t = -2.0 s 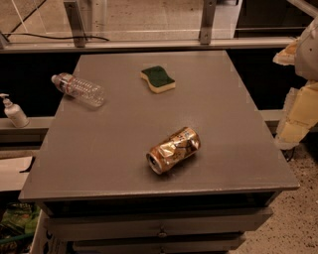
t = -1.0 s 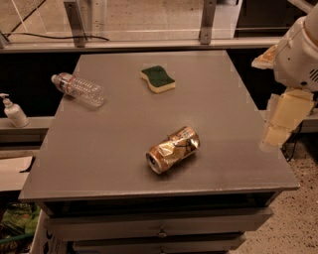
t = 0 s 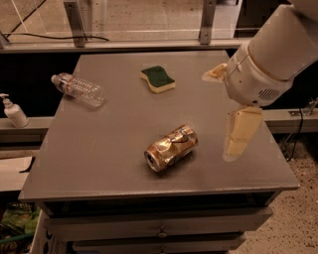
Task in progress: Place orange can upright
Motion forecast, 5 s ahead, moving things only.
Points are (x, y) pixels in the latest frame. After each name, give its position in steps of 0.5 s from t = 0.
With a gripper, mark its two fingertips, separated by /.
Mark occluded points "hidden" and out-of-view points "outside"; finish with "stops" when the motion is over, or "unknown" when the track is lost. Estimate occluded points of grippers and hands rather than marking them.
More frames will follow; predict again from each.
orange soda can: (171, 148) (173, 150) (171, 149) (172, 149) (172, 149) (172, 149) (173, 151) (172, 139) (177, 122) (183, 108) (191, 100)
robot gripper: (229, 159)/(203, 77) (215, 170)/(180, 89) (202, 178)/(162, 99) (195, 182)/(159, 108) (188, 185)/(155, 118) (182, 184)/(154, 127) (179, 175)/(160, 135) (173, 158)/(161, 128) (176, 142)/(169, 112) (179, 128)/(176, 99) (184, 117)/(185, 92)

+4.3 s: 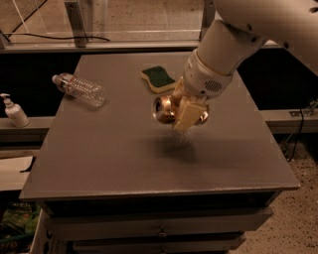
orange soda can: (180, 111) (188, 103) (196, 95) (201, 89) (201, 90) (204, 92) (208, 97) (205, 104) (204, 110) (205, 114) (208, 117)
robot gripper: (177, 131)/(173, 101) (182, 120)/(182, 94) (187, 109)/(190, 87) (191, 102)/(196, 83) (191, 101)/(196, 83) (194, 103)/(200, 84) (197, 109)/(203, 89) (194, 115)/(200, 95) (193, 119)/(199, 100) (193, 122)/(200, 103) (195, 126)/(203, 106)

